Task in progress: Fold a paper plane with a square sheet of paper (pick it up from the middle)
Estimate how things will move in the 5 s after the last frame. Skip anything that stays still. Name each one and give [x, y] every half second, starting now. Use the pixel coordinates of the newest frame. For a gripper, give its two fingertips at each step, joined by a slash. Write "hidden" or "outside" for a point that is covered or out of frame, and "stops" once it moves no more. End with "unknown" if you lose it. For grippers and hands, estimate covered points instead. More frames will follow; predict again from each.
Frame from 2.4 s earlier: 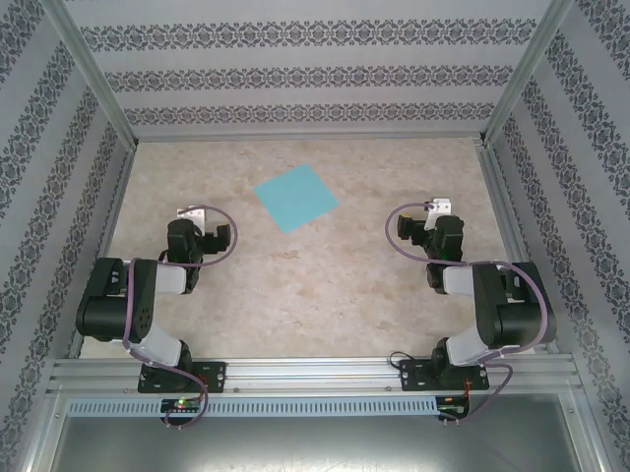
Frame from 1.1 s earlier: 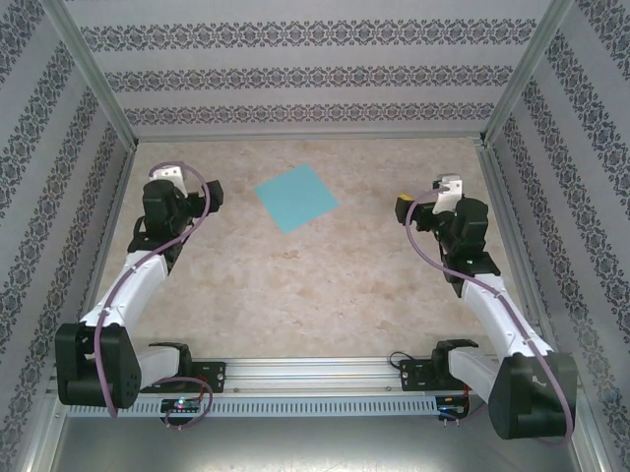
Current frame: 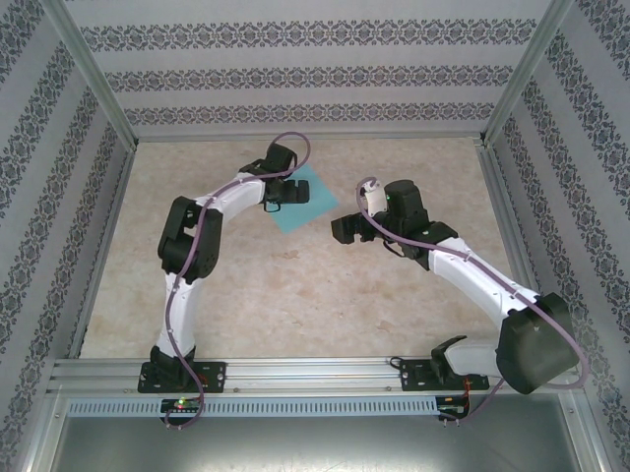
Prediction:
turquoise paper sheet: [296, 198] [297, 199] [303, 213] [326, 237] [333, 242] stops
robot's left gripper: [270, 196]/[301, 195] [274, 203]/[304, 205] [275, 214]/[305, 223] [303, 234]/[330, 250] [308, 238]/[335, 255] [272, 242]/[302, 254] [258, 243]/[287, 248] stops
robot's right gripper: [334, 224]/[361, 214] [341, 218]/[369, 210] [350, 216]/[379, 209] [360, 237]/[389, 230] [364, 251]/[393, 246] [345, 245]/[377, 241] [325, 237]/[358, 234] [318, 238]/[348, 236] [318, 240]/[346, 238] [318, 239]/[342, 237] [320, 238]/[341, 237]

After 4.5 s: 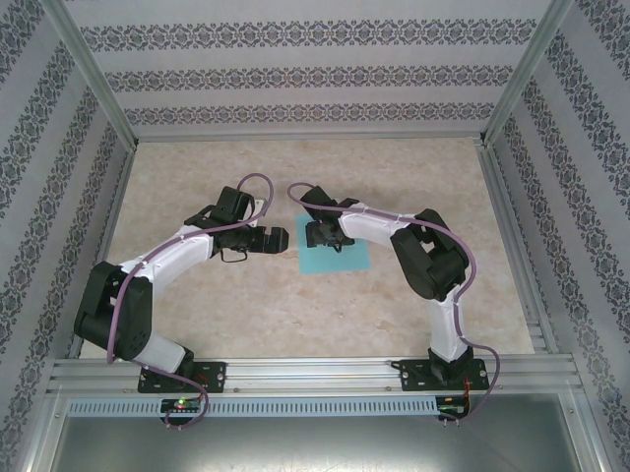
turquoise paper sheet: [333, 241] [334, 240] [334, 240] [325, 236] [303, 239] [309, 253] [312, 257] stops
robot's left gripper: [254, 240]/[284, 243] [255, 243]/[285, 245] [255, 244]/[285, 246] [255, 243]/[284, 244] [246, 220]/[277, 222] [263, 238]/[289, 234] [280, 244]/[299, 239] [287, 243]/[303, 238] [287, 242]/[303, 238] [283, 239]/[300, 235] [280, 248]/[295, 244]
robot's right gripper: [318, 239]/[342, 237] [320, 238]/[341, 237] [324, 238]/[338, 237] [318, 234]/[326, 233] [295, 225]/[301, 226] [313, 249]/[320, 251] [316, 252]/[325, 255] stops

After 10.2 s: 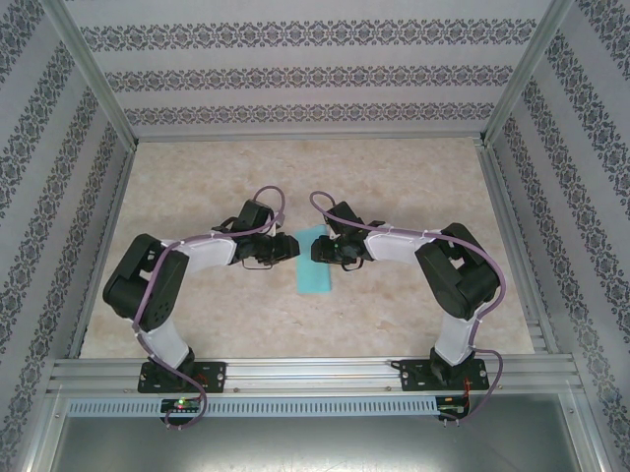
robot's left gripper: [293, 255]/[300, 253] [303, 255]/[305, 254] stops

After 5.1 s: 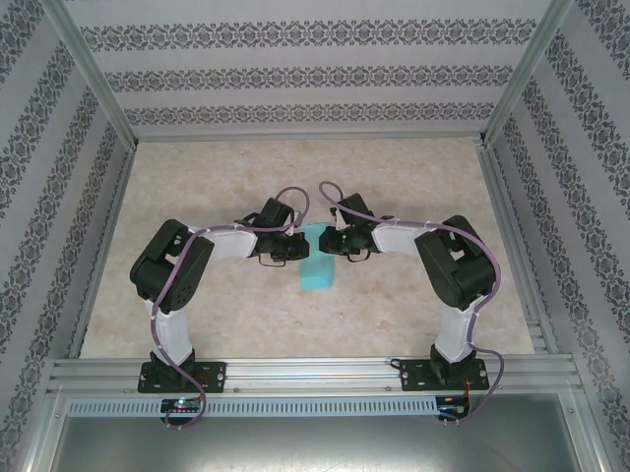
robot's right gripper: [323, 246]/[327, 247] [324, 237]/[328, 238] [325, 232]/[329, 233] [326, 224]/[330, 225] [329, 220]/[332, 221] [323, 236]/[325, 236] [323, 226]/[326, 226] [324, 229]/[326, 230] [322, 247]/[324, 247] [325, 255]/[328, 255] [319, 257]/[322, 257]

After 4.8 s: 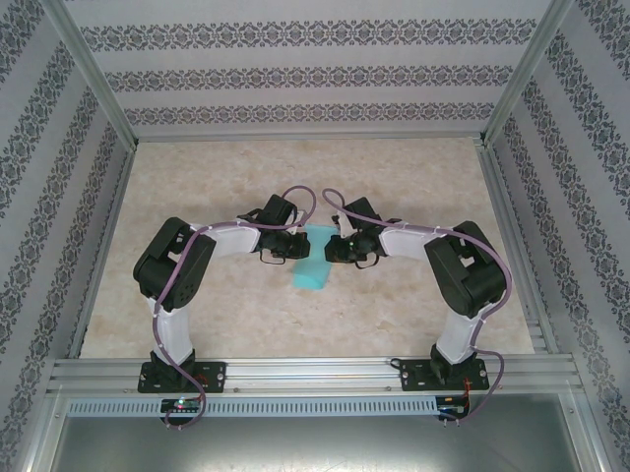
robot's right gripper: [327, 257]/[329, 257] [319, 261]/[321, 261] [327, 272]/[329, 272] [323, 263]/[325, 263] [313, 271]/[315, 271] [319, 281]/[321, 281] [329, 294]/[332, 294] [312, 276]/[315, 276] [320, 289]/[323, 289] [330, 283]/[333, 283] [322, 241]/[325, 242]

